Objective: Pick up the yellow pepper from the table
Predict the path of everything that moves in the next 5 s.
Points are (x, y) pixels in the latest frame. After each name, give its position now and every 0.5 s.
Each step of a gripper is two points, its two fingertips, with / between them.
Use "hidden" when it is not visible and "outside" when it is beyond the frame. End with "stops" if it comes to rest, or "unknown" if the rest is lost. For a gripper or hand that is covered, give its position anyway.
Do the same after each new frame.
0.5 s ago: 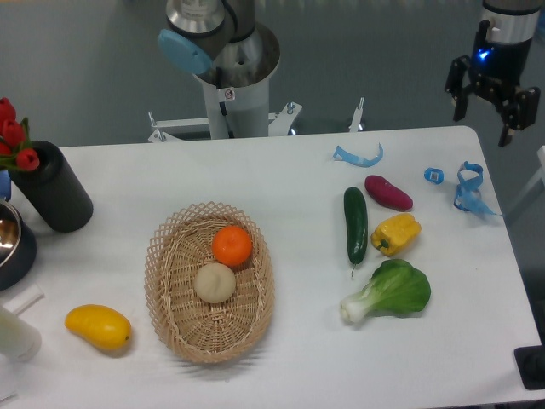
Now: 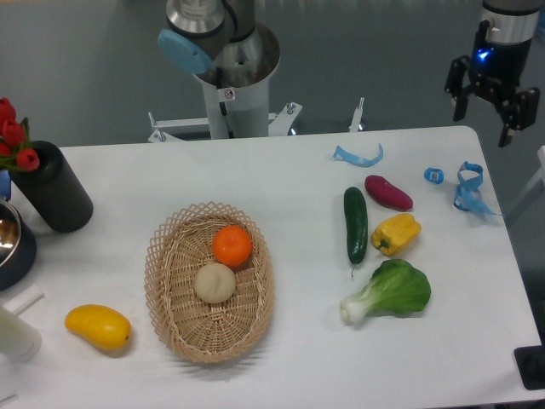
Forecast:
gripper: (502, 144)/(460, 121) (493, 150)/(449, 128) (473, 184)/(426, 163) (445, 213)/(400, 189) (430, 233)/(387, 210) (421, 244)/(381, 219) (439, 244)/(401, 218) (429, 247)/(394, 219) (426, 251)/(391, 223) (438, 248)/(402, 220) (421, 245)/(387, 217)

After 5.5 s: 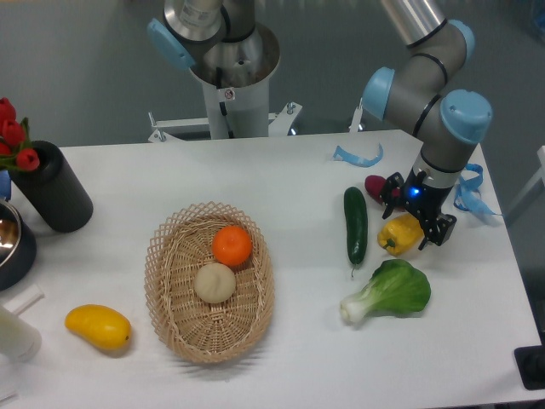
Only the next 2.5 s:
yellow bell pepper: (402, 233) (404, 235) (406, 236) (416, 239) (410, 250) (404, 258)
gripper: (421, 246)/(387, 218) (419, 247)/(389, 221) (416, 243)/(400, 229) (431, 244)/(411, 232) (429, 251)/(400, 243) (423, 256)/(394, 248)

